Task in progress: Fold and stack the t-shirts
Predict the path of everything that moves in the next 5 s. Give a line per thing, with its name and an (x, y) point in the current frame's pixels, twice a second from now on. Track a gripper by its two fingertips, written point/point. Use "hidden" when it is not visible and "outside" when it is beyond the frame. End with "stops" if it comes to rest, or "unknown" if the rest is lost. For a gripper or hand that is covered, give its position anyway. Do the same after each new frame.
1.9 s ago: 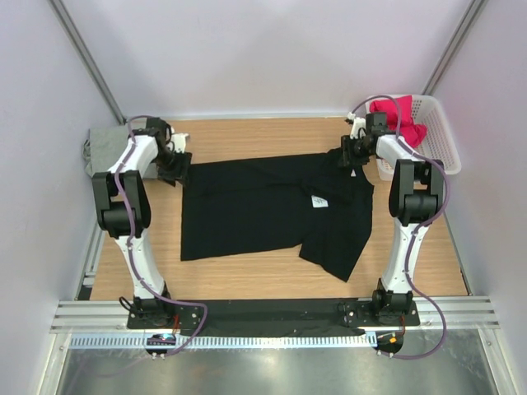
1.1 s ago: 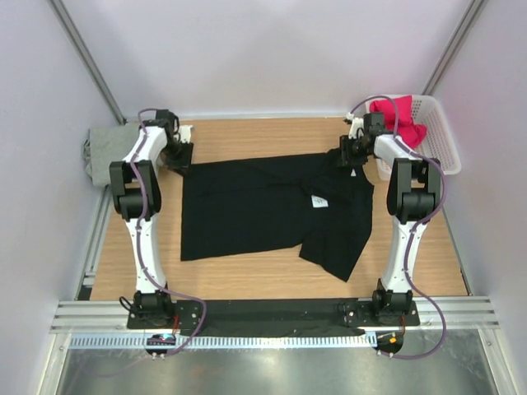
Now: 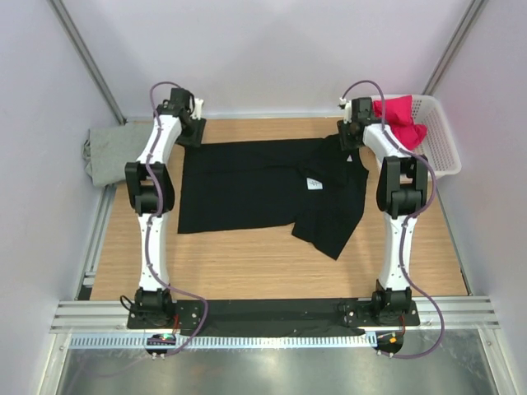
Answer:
robot's left gripper: (187, 146)/(200, 148) (211, 177)/(223, 178) (210, 199)/(222, 198) (209, 198)/(221, 198) (209, 196)/(221, 196) (208, 196)/(221, 196) (209, 197)/(222, 197) (210, 197)/(223, 197) (211, 196)/(223, 196) (210, 187)/(222, 187) (207, 178)/(220, 180)
robot's right gripper: (344, 148)/(353, 146) (349, 163)/(359, 163) (329, 169)/(337, 168) (323, 170)/(332, 167) (338, 181)/(348, 179) (342, 188)/(351, 187) (341, 184)/(346, 183) (344, 183)/(344, 183) (341, 184)/(352, 182) (332, 166)/(341, 165) (329, 169)/(338, 169)

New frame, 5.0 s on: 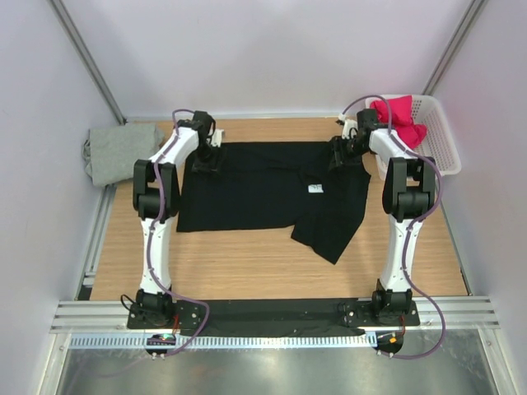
black t-shirt: (278, 192) (275, 184) stops
robot's left gripper: (207, 179)/(220, 180) (205, 171)/(218, 173) (203, 171)/(216, 173) (202, 193)/(215, 194) (203, 195)/(216, 196) (203, 195)/(216, 195) (203, 195)/(216, 195) (203, 194)/(216, 195) (205, 193)/(218, 193) (205, 188)/(219, 188) (201, 163)/(214, 165)
robot's right gripper: (329, 170)/(338, 170) (329, 164)/(338, 164) (329, 156)/(338, 153) (308, 156)/(316, 152) (304, 170)/(312, 166) (301, 178)/(309, 173) (299, 177)/(306, 174) (299, 174)/(300, 174) (297, 175)/(297, 175) (299, 177)/(307, 174) (326, 147)/(335, 146)

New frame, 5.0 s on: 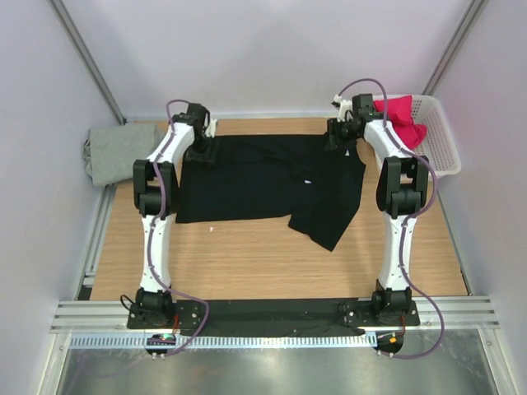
robot's left gripper: (200, 167)/(213, 169) (193, 160)/(209, 163) (191, 153)/(208, 158) (184, 136)/(203, 141) (189, 179)/(209, 189) (188, 198)/(207, 208) (187, 199)/(206, 209) (185, 199)/(204, 209) (168, 210)/(189, 213) (170, 218)/(188, 219) (172, 218)/(188, 218)
robot's right gripper: (324, 150)/(333, 149) (327, 156)/(338, 154) (327, 148)/(339, 146) (333, 139)/(347, 135) (337, 206)/(347, 193) (331, 240)/(334, 223) (331, 246)/(333, 230) (330, 247)/(332, 234) (330, 237)/(330, 237) stops

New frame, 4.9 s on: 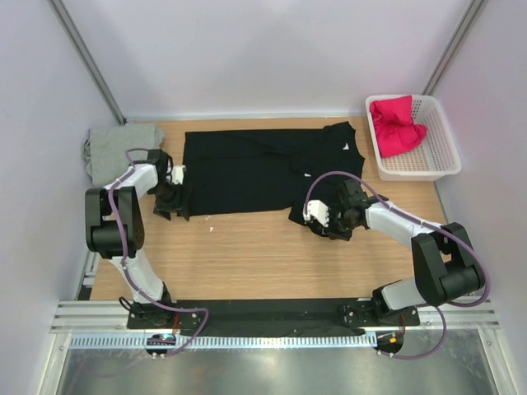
black t-shirt: (275, 175) (275, 175) (275, 174) (273, 162) (272, 155) (272, 153) (272, 151) (272, 151) (272, 151) (272, 151) (271, 157)
robot's left gripper: (172, 219)/(188, 219) (180, 215)/(184, 215) (182, 213)/(182, 213) (177, 180)/(177, 180) (177, 164)/(177, 164) (183, 148)/(183, 148) (183, 137)/(187, 137) (174, 137)/(192, 138) (186, 144)/(203, 144) (194, 160)/(210, 160) (191, 182)/(206, 182)
robot's right gripper: (331, 236)/(331, 236) (331, 236)/(331, 236) (334, 223)/(334, 223) (344, 175)/(344, 175) (350, 143)/(350, 143) (346, 127)/(346, 127) (340, 118)/(340, 118) (336, 115)/(348, 109) (325, 135)/(338, 134) (321, 148)/(333, 148) (319, 145)/(331, 146)

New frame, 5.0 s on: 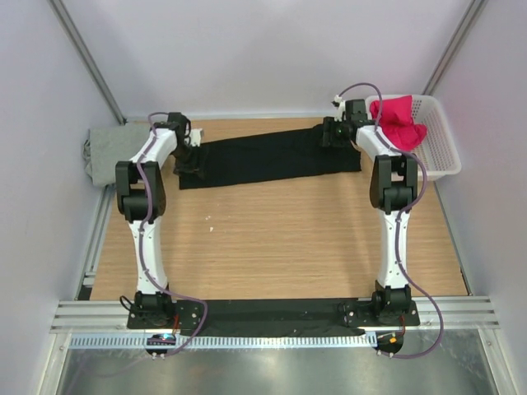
black t-shirt: (271, 156) (268, 161) (268, 161) (268, 161) (263, 167) (257, 179) (256, 183) stops
robot's left gripper: (191, 180)/(206, 180) (197, 205)/(212, 207) (191, 186)/(208, 193) (192, 180)/(205, 190) (194, 187)/(206, 198) (209, 210)/(219, 224) (223, 220)/(232, 236) (225, 216)/(234, 232) (216, 235)/(224, 251) (218, 248)/(225, 259) (226, 255)/(226, 256)
robot's right gripper: (319, 146)/(331, 146) (310, 138)/(322, 138) (313, 134)/(327, 136) (320, 142)/(334, 146) (311, 144)/(325, 146) (301, 139)/(314, 140) (295, 137)/(308, 138) (298, 137)/(311, 139) (306, 137)/(319, 140) (305, 143)/(319, 146) (303, 141)/(316, 143)

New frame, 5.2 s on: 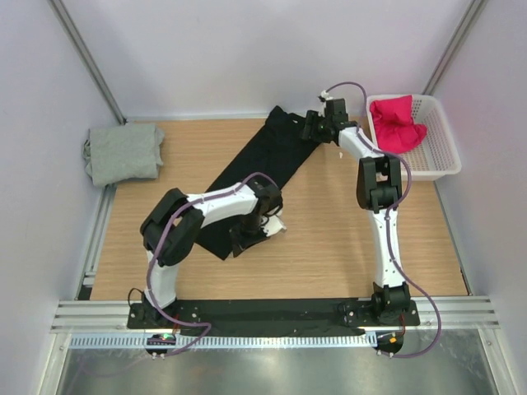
black t-shirt: (256, 184) (256, 183) (256, 183) (258, 185) (267, 189) (275, 191) (280, 192) stops
robot's left gripper: (236, 257)/(236, 257) (240, 256)/(245, 270) (219, 241)/(225, 254) (230, 255)/(230, 256) (256, 263)/(256, 263) (281, 263)/(281, 264) (297, 266)/(298, 267) (299, 248)/(303, 270) (245, 193)/(264, 212) (225, 246)/(244, 239) (233, 261)/(248, 249)
robot's right gripper: (298, 138)/(311, 140) (295, 133)/(308, 135) (296, 135)/(309, 137) (296, 135)/(309, 137) (296, 133)/(309, 134) (294, 128)/(307, 130) (293, 129)/(306, 130) (307, 122)/(325, 123) (327, 166)/(344, 172) (321, 241)/(336, 252) (315, 248)/(327, 260)

